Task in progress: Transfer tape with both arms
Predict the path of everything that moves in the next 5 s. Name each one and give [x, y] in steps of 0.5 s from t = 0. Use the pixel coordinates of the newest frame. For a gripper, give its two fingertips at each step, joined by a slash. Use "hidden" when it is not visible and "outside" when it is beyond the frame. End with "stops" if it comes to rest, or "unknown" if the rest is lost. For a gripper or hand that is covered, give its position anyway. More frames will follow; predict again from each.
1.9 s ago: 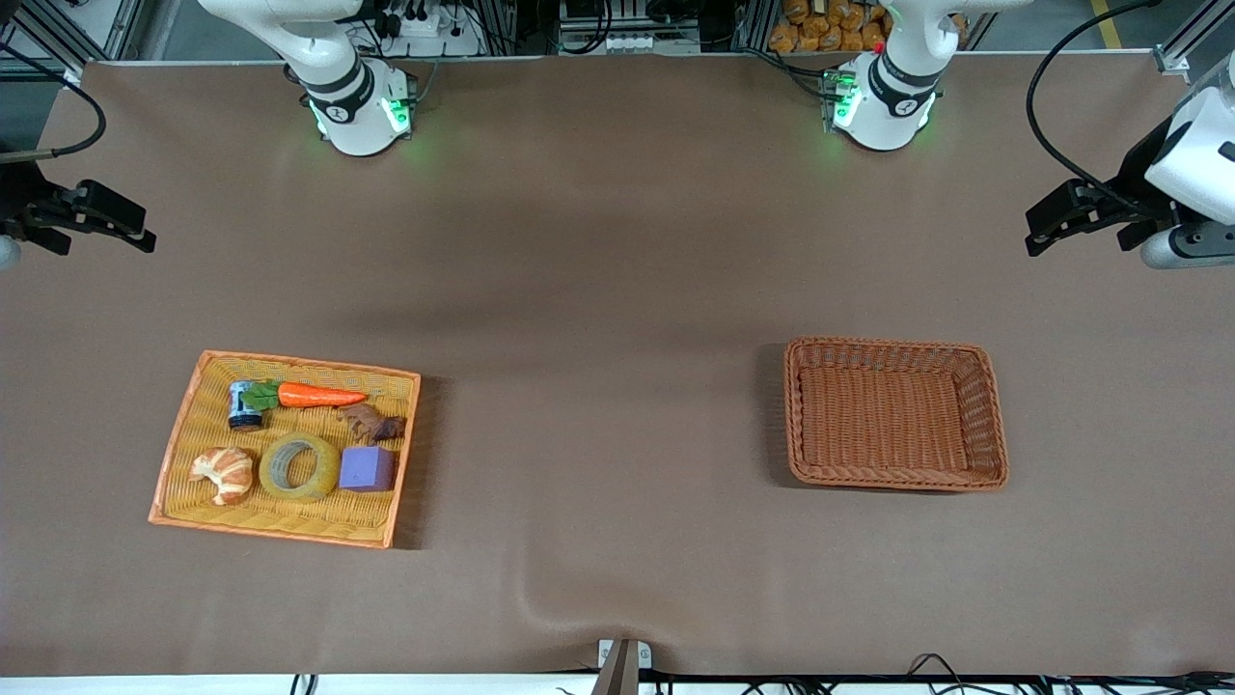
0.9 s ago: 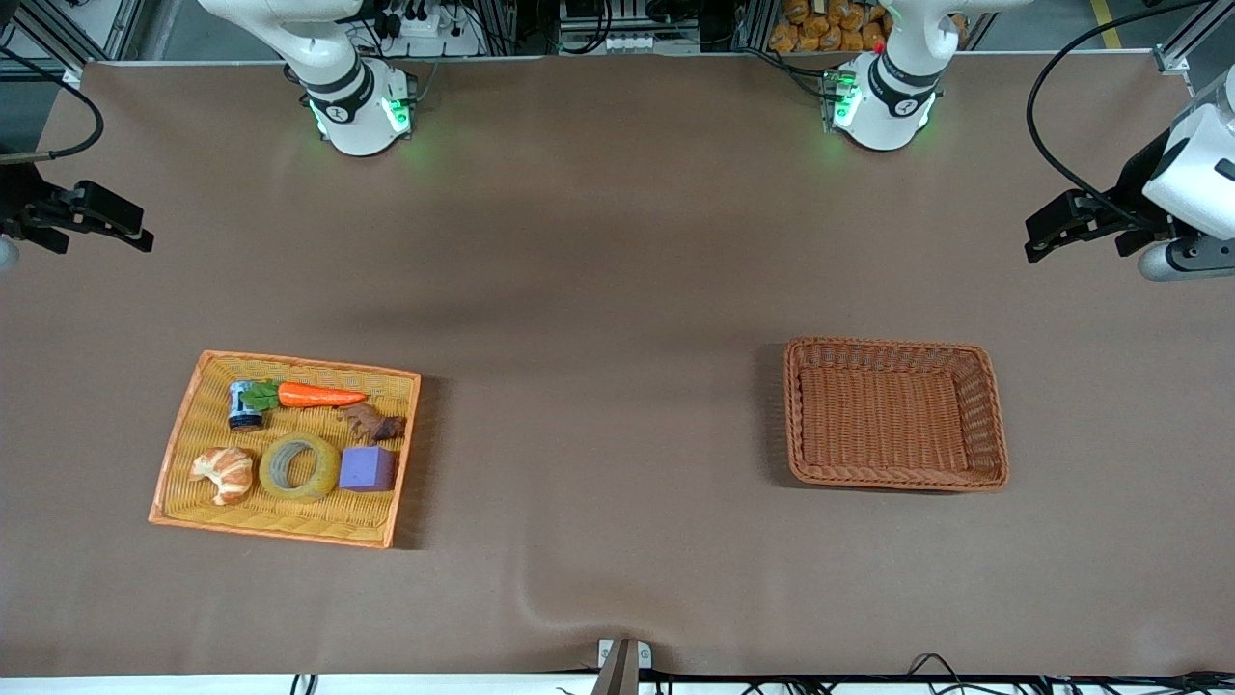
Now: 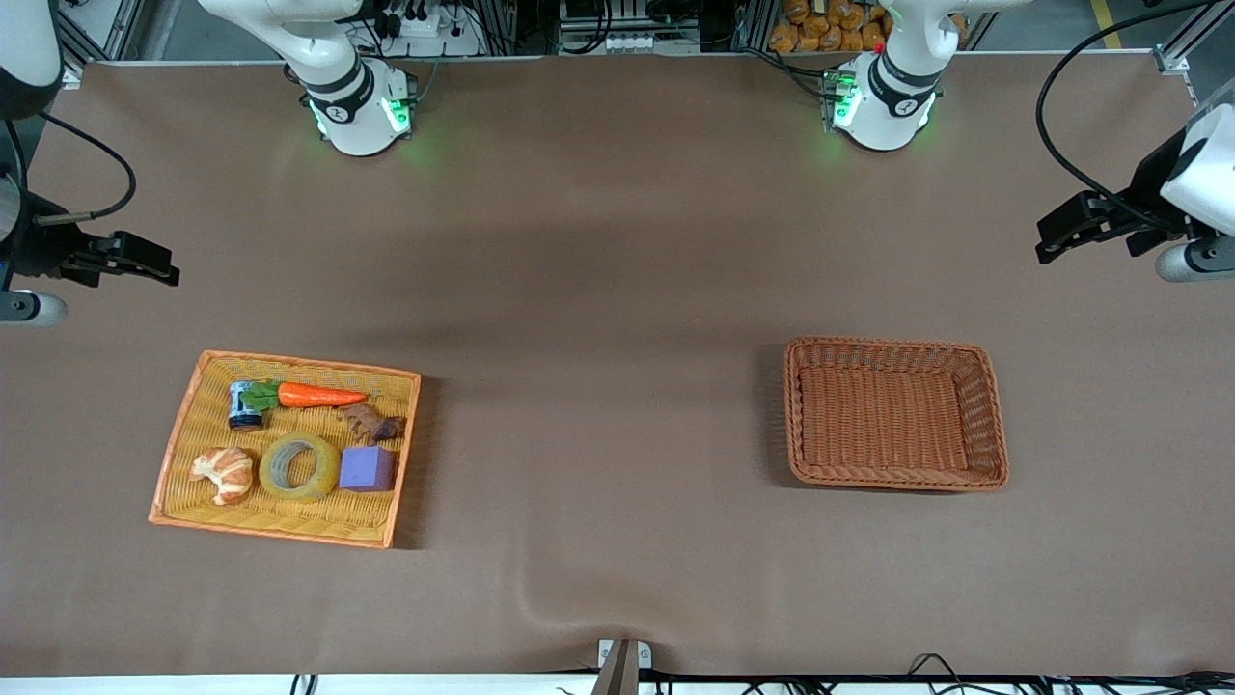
yellow tape roll: [299, 467] [299, 467] [299, 467] [299, 467] [299, 467] [299, 467] [302, 464] [292, 461] [263, 440] [301, 421] [369, 408]
robot's left gripper: [1043, 257]/[1126, 249] [1069, 260]/[1151, 249] [1069, 260]/[1151, 249] [1071, 262]/[1153, 251] stops
robot's right gripper: [101, 278]/[174, 277] [119, 306]/[190, 305] [150, 364]/[212, 368] [215, 427]/[267, 430] [235, 463]/[287, 465] [247, 460]/[297, 462] [267, 457]/[295, 459] [267, 465]/[279, 466] [218, 438]/[231, 437] [228, 434]/[241, 433] [300, 414]/[314, 415]

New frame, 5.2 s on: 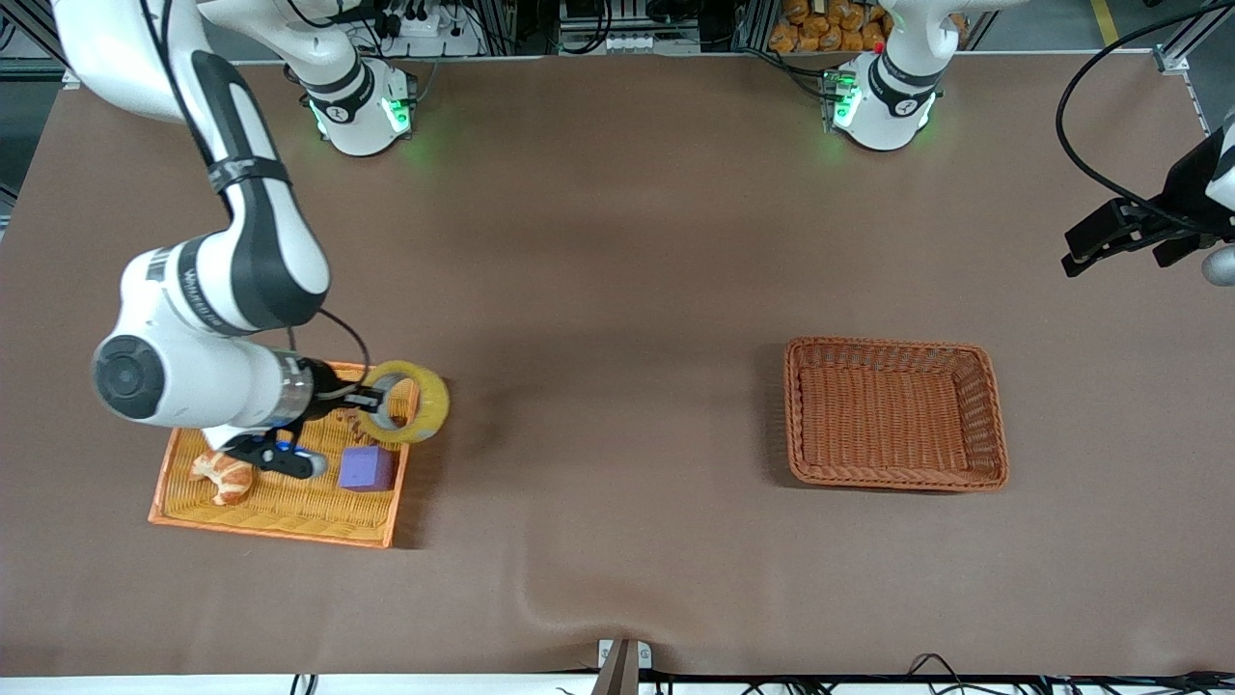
yellow tape roll: [403, 402] [498, 386] [606, 403] [617, 411] [616, 411] [616, 411] [616, 411] [616, 411] [616, 411] [616, 416] [617, 428]
robot's left gripper: [1071, 270]/[1154, 260] [1071, 270]/[1154, 260] [1063, 277]/[1146, 268] [1052, 285]/[1134, 278] [929, 339]/[1005, 341] [744, 357]/[812, 352] [652, 388]/[713, 381] [622, 402]/[676, 398] [616, 401]/[670, 402] [613, 413]/[664, 415] [632, 419]/[650, 421]
robot's right gripper: [366, 392]/[378, 395] [463, 369]/[475, 374] [577, 386]/[587, 391] [586, 388]/[606, 397] [516, 389]/[562, 416] [369, 390]/[421, 409] [231, 363]/[289, 370] [154, 320]/[228, 312] [83, 260]/[166, 255] [72, 242]/[154, 241] [78, 256]/[152, 256]

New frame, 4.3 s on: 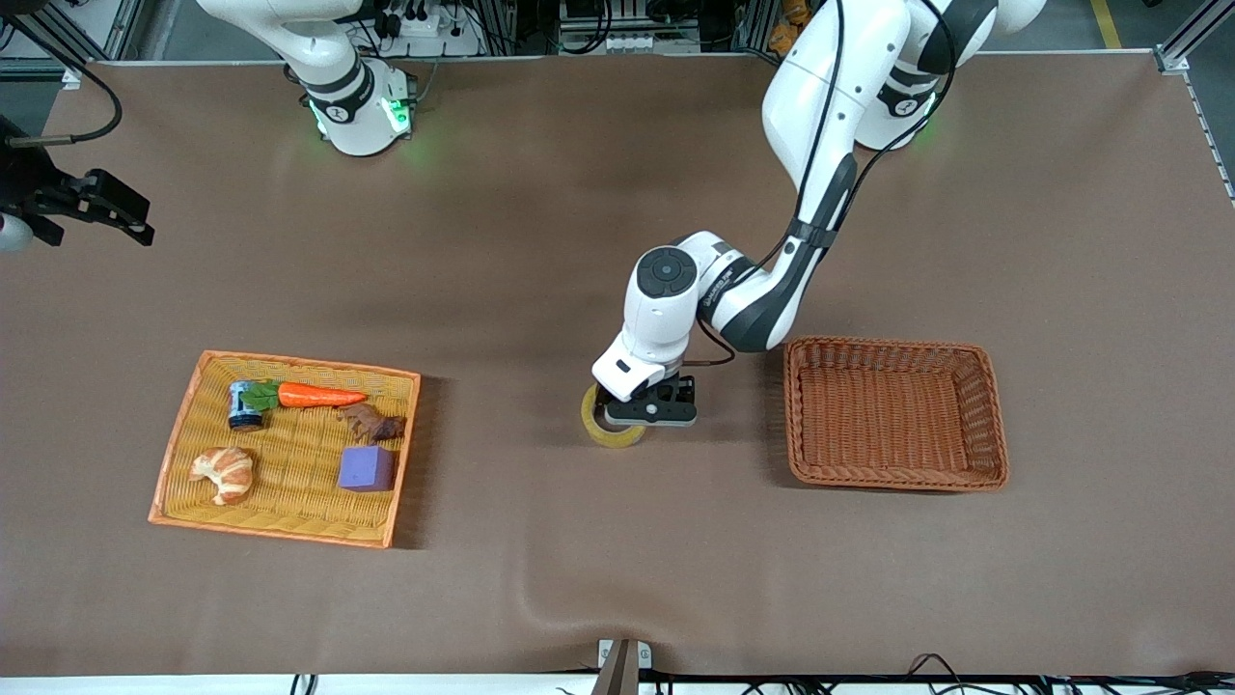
yellow tape roll: [616, 411] [616, 424] [617, 436] [727, 445] [862, 454] [908, 446] [897, 428] [890, 415] stops
robot's left gripper: [614, 411]/[666, 413] [624, 417]/[655, 418] [635, 425]/[647, 427] [743, 479]/[758, 478] [916, 466]/[932, 464] [952, 441]/[966, 438] [921, 422]/[933, 420] [911, 422]/[947, 416] [933, 434]/[997, 426] [958, 420]/[1029, 411] [1009, 383]/[1084, 377]
robot's right gripper: [65, 239]/[149, 239] [73, 255]/[154, 254] [76, 248]/[151, 249] [73, 248]/[151, 250] [78, 255]/[156, 256] [103, 256]/[182, 254] [106, 253]/[184, 251] [113, 253]/[191, 250] [116, 254]/[194, 251] stops

